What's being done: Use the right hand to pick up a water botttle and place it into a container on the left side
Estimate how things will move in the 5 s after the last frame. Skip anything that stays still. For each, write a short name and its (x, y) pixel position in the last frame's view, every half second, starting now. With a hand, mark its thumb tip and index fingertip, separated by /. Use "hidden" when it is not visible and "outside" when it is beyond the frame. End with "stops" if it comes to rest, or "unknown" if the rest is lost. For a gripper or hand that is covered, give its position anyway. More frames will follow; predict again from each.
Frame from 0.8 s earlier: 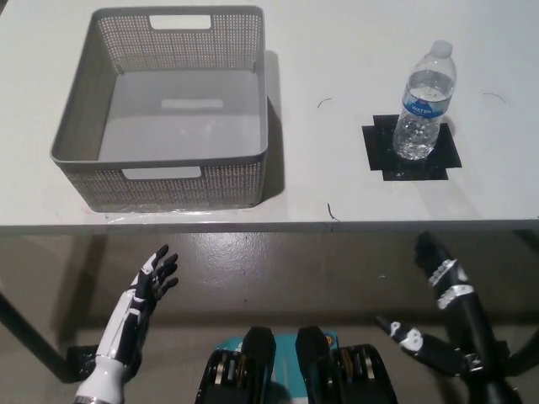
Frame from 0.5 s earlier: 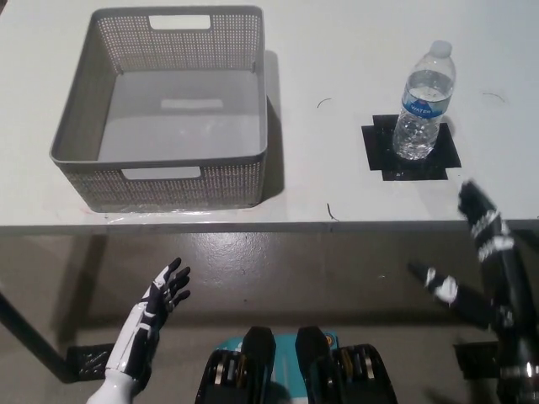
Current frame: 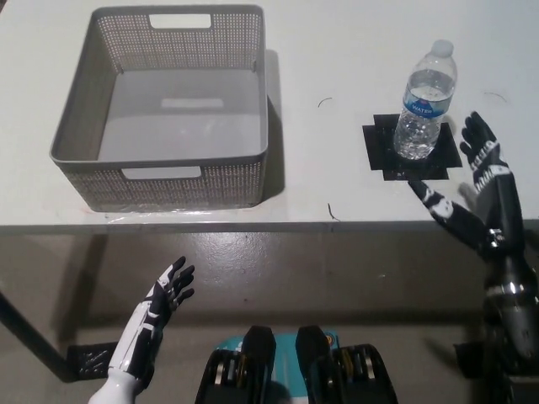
clear water bottle with blue label: (426, 103) (426, 103) (426, 103) (424, 102) (416, 93) (414, 82) (401, 41) (301, 5) (216, 44) (199, 89) (208, 109)
right robot hand: (410, 180)/(474, 113) (414, 138)/(467, 95) (417, 131)/(471, 93) (413, 125)/(466, 94) (394, 106)/(443, 90) (402, 65)/(448, 67) (398, 19)/(447, 21) (305, 1)/(351, 0) (201, 27)/(233, 9) (160, 70)/(188, 25) (160, 86)/(193, 18)

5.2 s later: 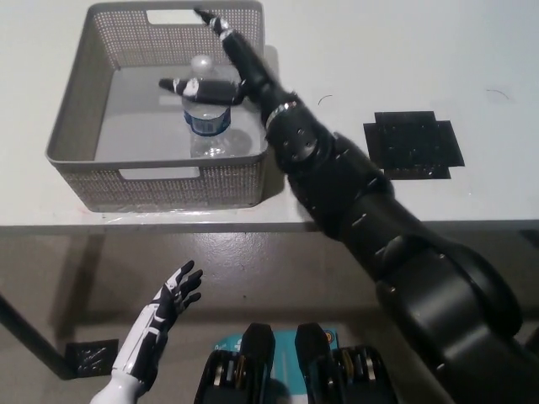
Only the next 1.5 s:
right robot hand: (160, 83)/(195, 9) (198, 46)/(253, 7) (303, 160)/(353, 68) (398, 292)/(454, 209)

